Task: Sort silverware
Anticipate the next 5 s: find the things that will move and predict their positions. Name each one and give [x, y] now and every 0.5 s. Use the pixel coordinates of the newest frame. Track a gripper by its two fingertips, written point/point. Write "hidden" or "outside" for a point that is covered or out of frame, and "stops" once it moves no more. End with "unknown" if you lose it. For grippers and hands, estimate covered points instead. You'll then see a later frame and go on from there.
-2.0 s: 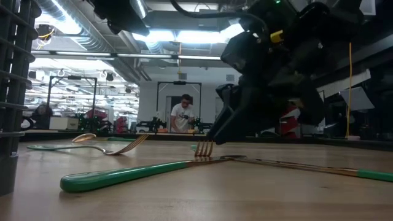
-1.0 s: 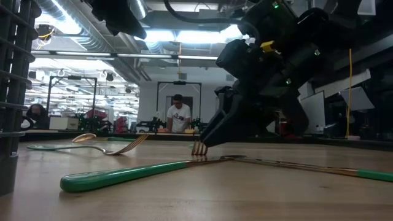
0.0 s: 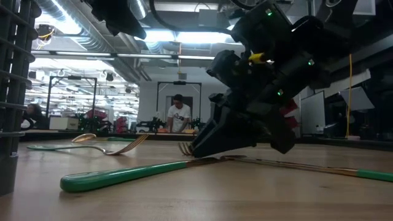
robot's left gripper: [145, 37]/[145, 37] [145, 36]/[145, 36] [145, 36]/[145, 36] [144, 35]/[144, 35] [145, 67]/[145, 66] [148, 70]/[148, 70] [147, 71]/[147, 70] [147, 71]/[146, 71] [147, 71]/[146, 71] [146, 71]/[146, 71] [144, 73]/[144, 73]
robot's right gripper: [191, 150]/[188, 146] [188, 148]/[187, 144] [183, 142]/[182, 139] [179, 136]/[179, 134] [204, 123]/[201, 119] [194, 120]/[189, 118] [189, 141]/[183, 138] [197, 147]/[191, 143] [206, 156]/[206, 156] [203, 153]/[200, 152] [204, 146]/[198, 144]

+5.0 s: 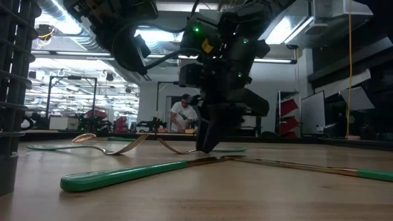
gold fork with green handle: [201, 149] [203, 150] [206, 150] [202, 149] [202, 144] [187, 119] [175, 82] [171, 57] [166, 48] stops
robot's left gripper: [144, 73]/[144, 73] [144, 73]/[144, 73] [144, 71]/[143, 71] [130, 31]/[130, 30] [131, 31]/[130, 31] [131, 22]/[131, 22] [115, 24]/[115, 23] [116, 28]/[116, 26] [131, 37]/[132, 33] [134, 40]/[137, 38] [134, 34]/[139, 31]
robot's right gripper: [204, 146]/[198, 144] [207, 156]/[204, 156] [206, 153]/[206, 152] [201, 146]/[201, 146] [203, 144]/[203, 144] [182, 114]/[182, 114] [169, 76]/[169, 75] [168, 50]/[169, 50] [162, 42]/[162, 42] stops

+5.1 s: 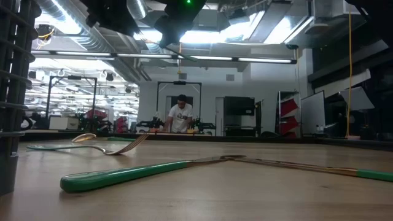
robot's left gripper: [134, 35]/[139, 32] [139, 36]/[143, 33] [144, 41]/[146, 40] [145, 41]/[145, 41] [143, 40]/[143, 40] [142, 37]/[142, 37] [110, 19]/[110, 19] outside outside outside outside
robot's right gripper: [162, 41]/[162, 41] [161, 41]/[162, 41] [162, 41]/[162, 41] [161, 41]/[162, 41] [162, 42]/[162, 42] [166, 47]/[169, 41] [208, 46]/[210, 42] [220, 47]/[221, 45] [220, 27]/[220, 31] [212, 58]/[212, 64] [205, 74]/[207, 82]

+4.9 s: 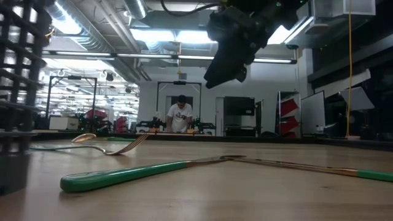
gold fork with green handle: hidden hidden hidden hidden hidden hidden hidden hidden [345, 112] [276, 76] [244, 60]
robot's left gripper: outside outside outside outside [144, 18]/[143, 17] [153, 42]/[153, 41] [159, 44]/[159, 43] [159, 44]/[159, 43] [164, 38]/[164, 36] [175, 22]/[175, 21] [200, 35]/[202, 33]
robot's right gripper: [205, 73]/[206, 81] [205, 74]/[207, 82] [205, 74]/[207, 82] [245, 47]/[241, 60] [381, 68]/[364, 75] outside outside outside [390, 127]/[389, 126] [264, 65]/[264, 64] [228, 50]/[229, 50]

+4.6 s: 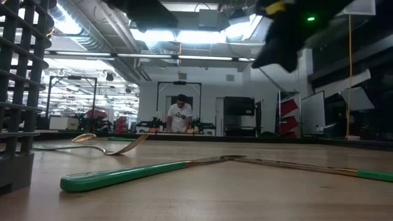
gold fork with green handle: [259, 68] [241, 59] [226, 51] [224, 49] [223, 48] [197, 42] [181, 39] hidden hidden hidden hidden
robot's left gripper: [177, 25]/[177, 23] [202, 39]/[205, 36] [206, 38]/[210, 33] [208, 27]/[212, 21] [210, 25]/[210, 24] [203, 19]/[203, 18] outside outside outside outside outside
robot's right gripper: [253, 62]/[253, 62] [225, 49]/[226, 49] [219, 43]/[220, 43] [216, 40]/[217, 40] [215, 40]/[216, 40] [212, 39]/[217, 37] [222, 32]/[226, 29] [220, 40]/[223, 38] [220, 43]/[221, 42] [219, 44]/[220, 44] [228, 49]/[228, 52]

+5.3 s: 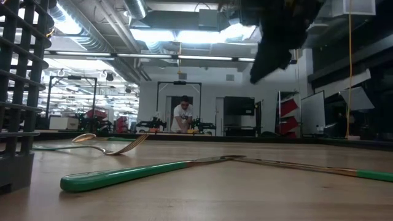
gold knife with green handle: [319, 169] [319, 169] [319, 169] [319, 169] [314, 167] [309, 165] [307, 163] stops
robot's left gripper: outside outside outside [163, 26]/[164, 21] [174, 44]/[176, 40] stops
robot's right gripper: [250, 68]/[250, 75] [282, 103]/[281, 111] [315, 103]/[313, 112] [353, 143]/[343, 147] [330, 173]/[325, 170] [311, 164]/[311, 164] [306, 161]/[305, 160] [307, 158]/[306, 157] [309, 160]/[303, 154] [299, 162]/[295, 158] [293, 162]/[291, 159]

